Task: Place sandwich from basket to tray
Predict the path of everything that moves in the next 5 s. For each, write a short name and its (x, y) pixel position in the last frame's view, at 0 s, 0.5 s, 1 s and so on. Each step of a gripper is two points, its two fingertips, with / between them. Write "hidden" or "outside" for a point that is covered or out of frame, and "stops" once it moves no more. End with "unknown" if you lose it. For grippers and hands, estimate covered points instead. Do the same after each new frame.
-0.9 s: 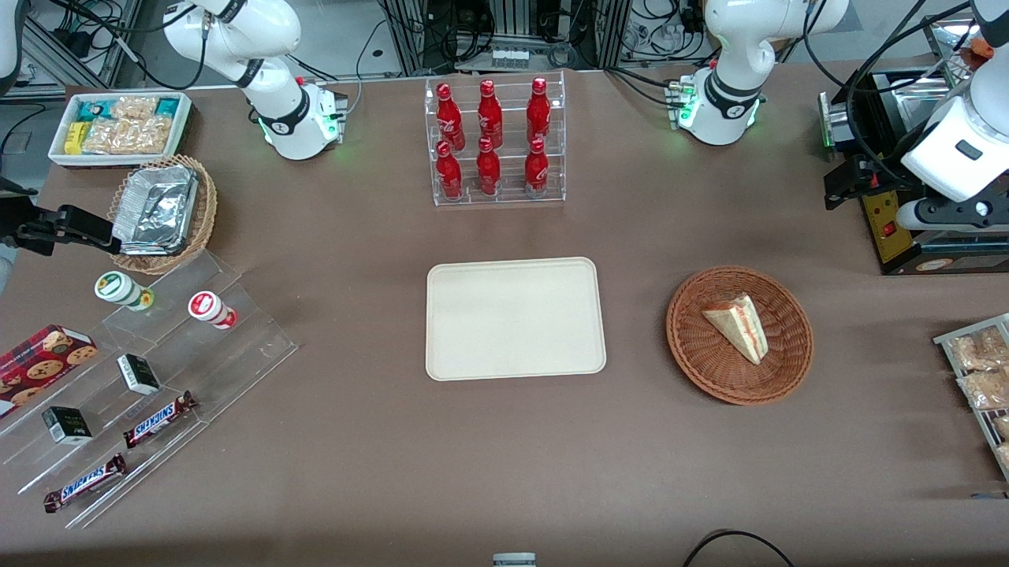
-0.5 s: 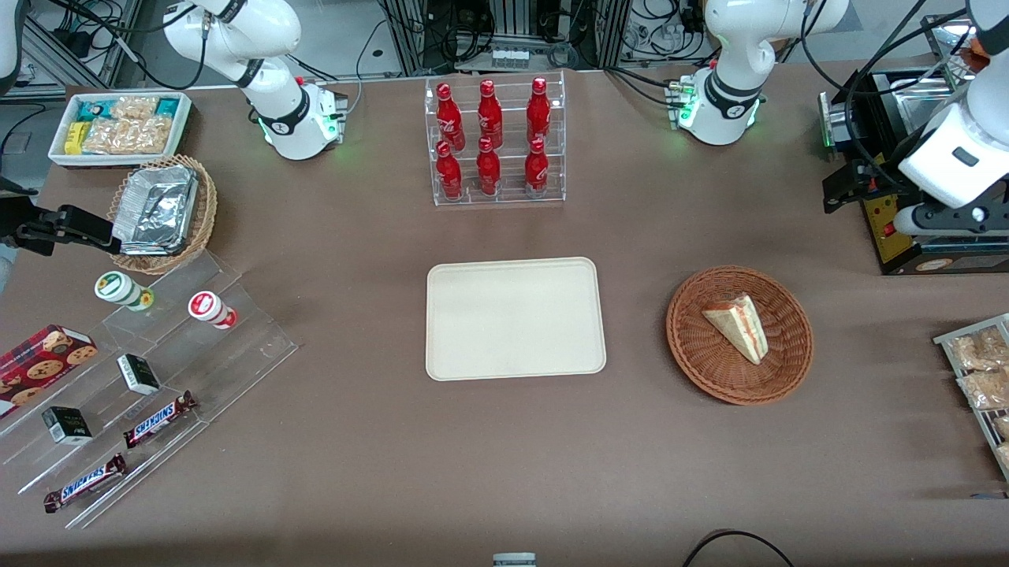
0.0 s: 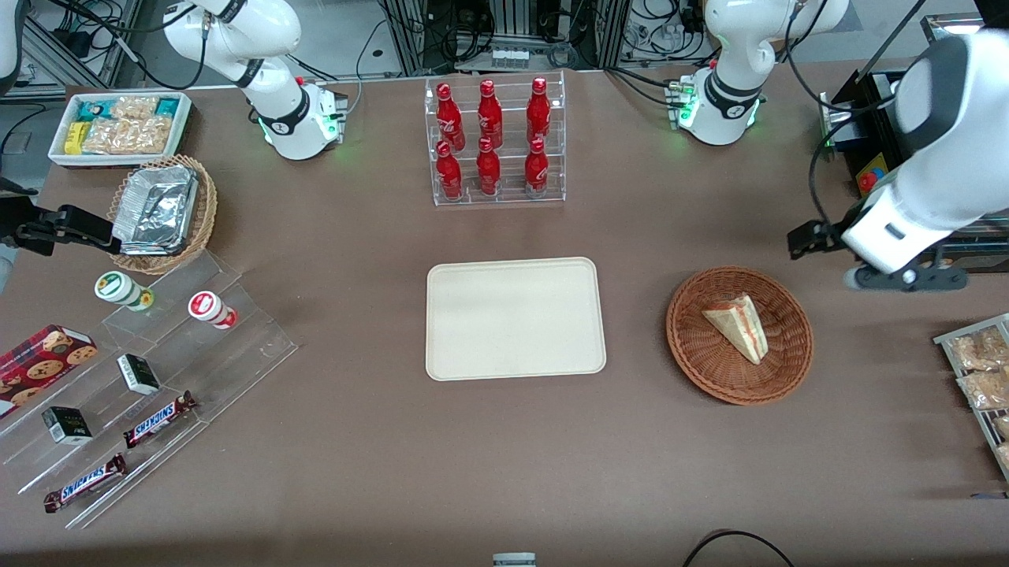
triangular sandwich: (738, 326) (738, 326) (738, 326) (738, 326) (738, 326) (738, 326) (742, 324) (729, 329) (653, 333) (566, 333) (542, 330)
gripper: (793, 256)/(852, 256) (764, 288)/(815, 289) (755, 315)/(794, 294) (749, 328)/(773, 295) (737, 334)/(757, 300) (723, 338)/(742, 306) (728, 326)/(738, 311) (735, 315)/(743, 309) (645, 318)/(654, 314) (551, 318)/(560, 316) (518, 308)/(527, 306)

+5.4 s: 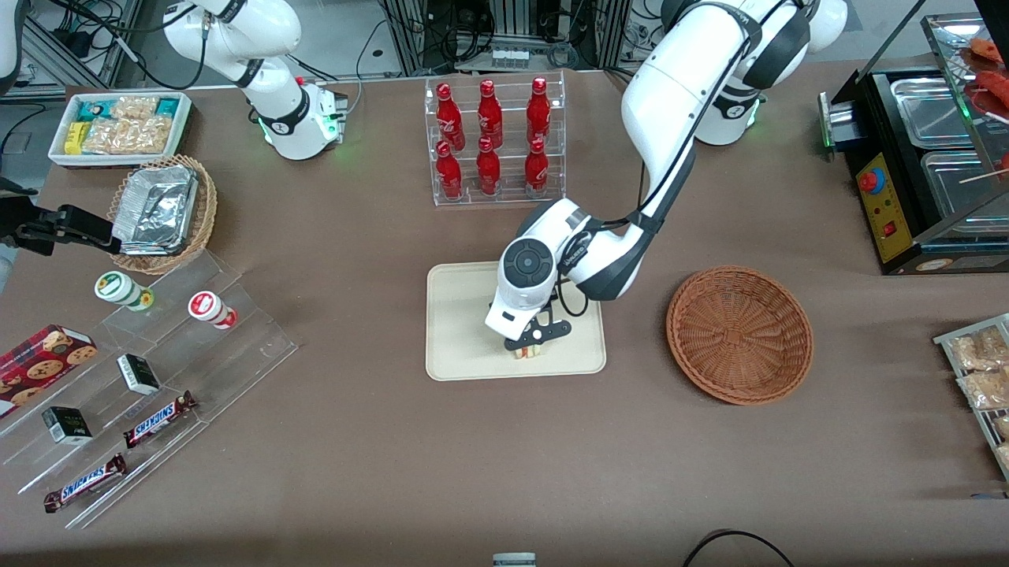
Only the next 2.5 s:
gripper: (519, 312)/(527, 309) (510, 319)/(531, 312) (493, 310)/(538, 300) (562, 294)/(614, 288) (674, 313)/(728, 314) (794, 244)/(855, 253)

